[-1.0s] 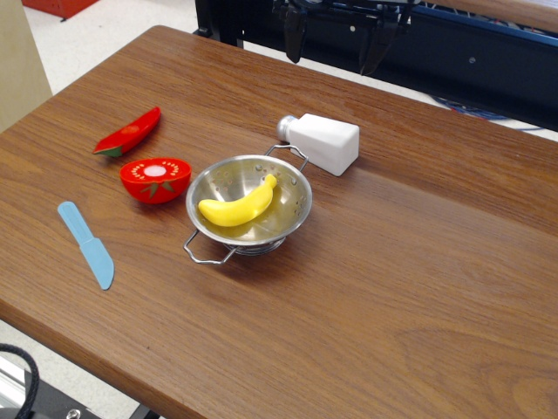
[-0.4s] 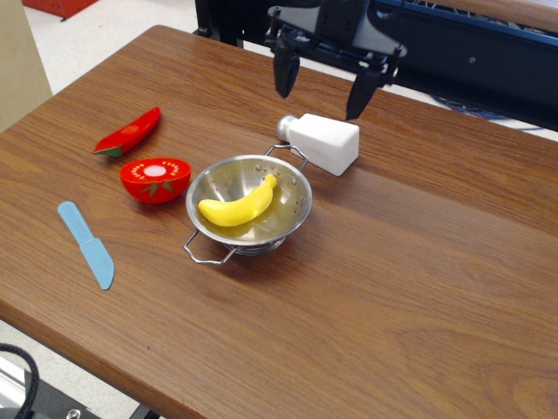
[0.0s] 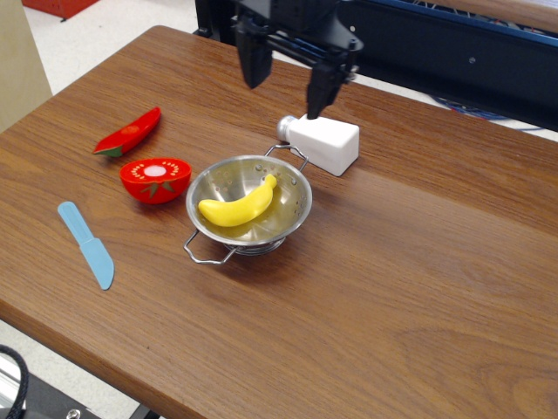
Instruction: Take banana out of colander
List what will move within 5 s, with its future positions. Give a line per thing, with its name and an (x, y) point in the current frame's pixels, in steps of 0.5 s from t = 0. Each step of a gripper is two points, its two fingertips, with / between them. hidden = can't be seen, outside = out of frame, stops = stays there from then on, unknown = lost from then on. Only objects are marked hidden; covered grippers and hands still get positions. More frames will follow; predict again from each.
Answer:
yellow toy banana: (240, 207) (240, 207) (240, 207) (240, 207) (240, 207) (242, 211) (250, 194) (265, 122) (245, 74) (259, 87) (273, 100)
black robot gripper: (254, 86)/(312, 118) (238, 128)/(284, 166) (228, 159)/(267, 201) (226, 174)/(266, 216) (223, 191)/(266, 232) (231, 208)/(261, 239) (242, 192)/(270, 218) (256, 122)/(288, 141) (235, 74)/(266, 89) (249, 88)/(278, 101) (263, 102)/(290, 113)

